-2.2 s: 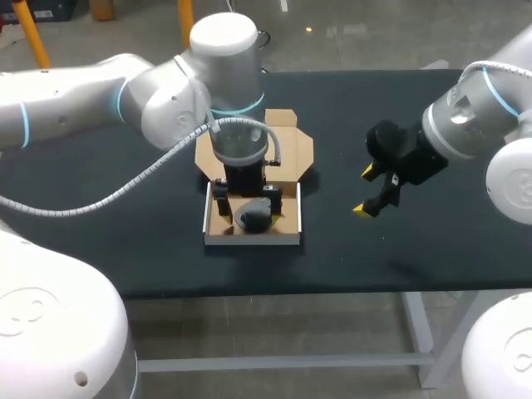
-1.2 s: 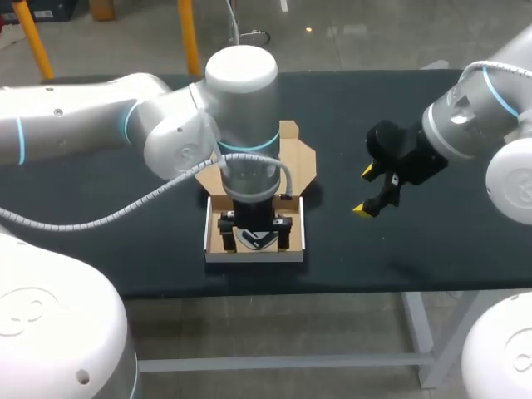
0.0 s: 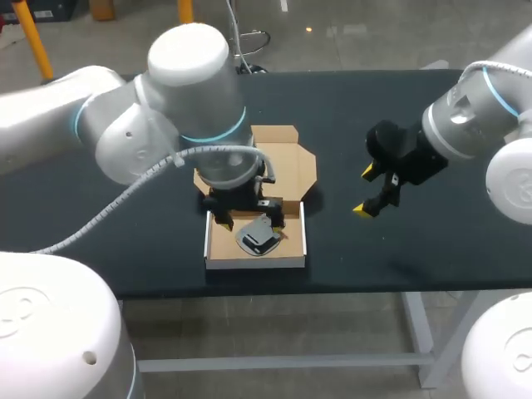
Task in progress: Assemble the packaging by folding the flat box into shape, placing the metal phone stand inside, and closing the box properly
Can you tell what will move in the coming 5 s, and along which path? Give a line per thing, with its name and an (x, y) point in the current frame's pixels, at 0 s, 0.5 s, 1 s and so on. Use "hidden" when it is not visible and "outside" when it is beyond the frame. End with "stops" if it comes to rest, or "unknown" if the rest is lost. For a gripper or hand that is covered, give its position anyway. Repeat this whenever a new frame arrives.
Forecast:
robot's left gripper: (251, 225) (224, 197) (209, 184) (197, 175) (198, 173) (180, 166) (178, 160) (188, 159) (204, 163) (211, 163) (212, 162)
robot's right gripper: (366, 191) (366, 191) (361, 179) (359, 162) (350, 143) (337, 129) (324, 115) (310, 106) stops

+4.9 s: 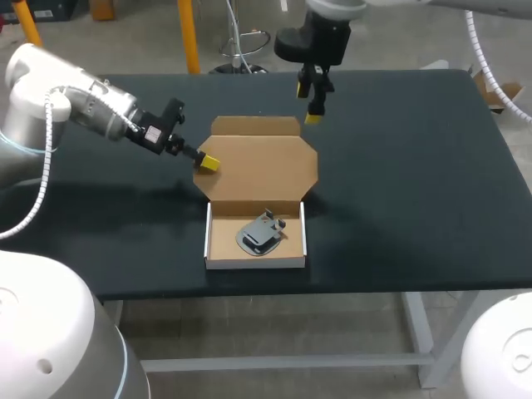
cardboard mailer box: (255, 193) (255, 192) (255, 192) (255, 192) (255, 193) (255, 194) (253, 197) (253, 200) (253, 203) stops
robot's left gripper: (212, 163) (214, 162) (214, 163) (212, 164) (211, 165) (211, 165) (213, 165) (209, 170) (208, 172) (209, 176) (209, 177)
robot's right gripper: (307, 105) (307, 104) (307, 105) (306, 103) (302, 102) (299, 99) (295, 98) (294, 97) (293, 96) (290, 96) (278, 93)

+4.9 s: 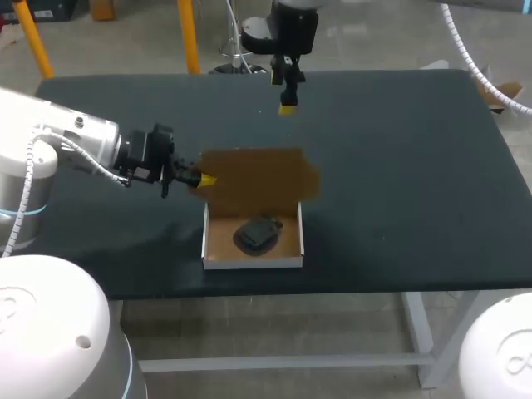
robot's right gripper: (281, 93) (264, 98) (257, 105) (255, 116) (255, 124) (254, 132) (251, 142) (251, 150) (251, 155) stops

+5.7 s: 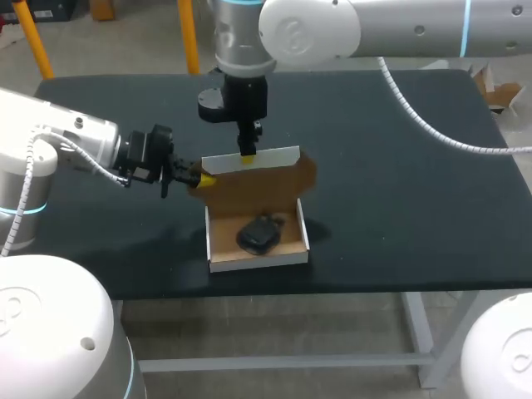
cardboard mailer box: (254, 209) (254, 210) (254, 210) (254, 210) (256, 210) (256, 214) (257, 216) (257, 218) (258, 220) stops
robot's left gripper: (208, 177) (209, 177) (209, 178) (209, 178) (213, 175) (211, 182) (210, 186) (211, 191) (211, 193) (211, 193) (212, 199)
robot's right gripper: (246, 156) (246, 149) (258, 122) (258, 121) (262, 119) (266, 118) (277, 127) (286, 144) (286, 146) (295, 152) (303, 160)

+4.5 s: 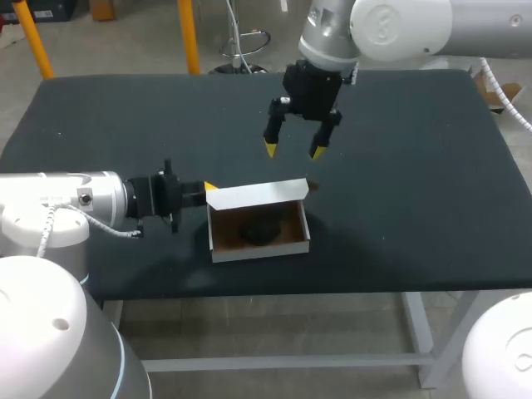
robot's left gripper: (211, 193) (212, 199) (214, 202) (214, 202) (213, 202) (213, 203) (211, 203) (183, 209) (161, 197) (173, 195) (178, 173)
robot's right gripper: (295, 152) (303, 160) (308, 163) (306, 178) (309, 187) (309, 193) (308, 195) (309, 195) (309, 198) stops

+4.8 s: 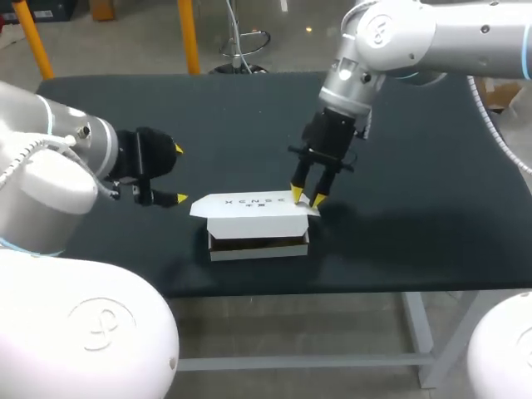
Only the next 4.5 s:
robot's left gripper: (177, 174) (182, 170) (191, 165) (192, 165) (194, 170) (204, 182) (205, 196) (207, 210) (207, 217) (209, 220)

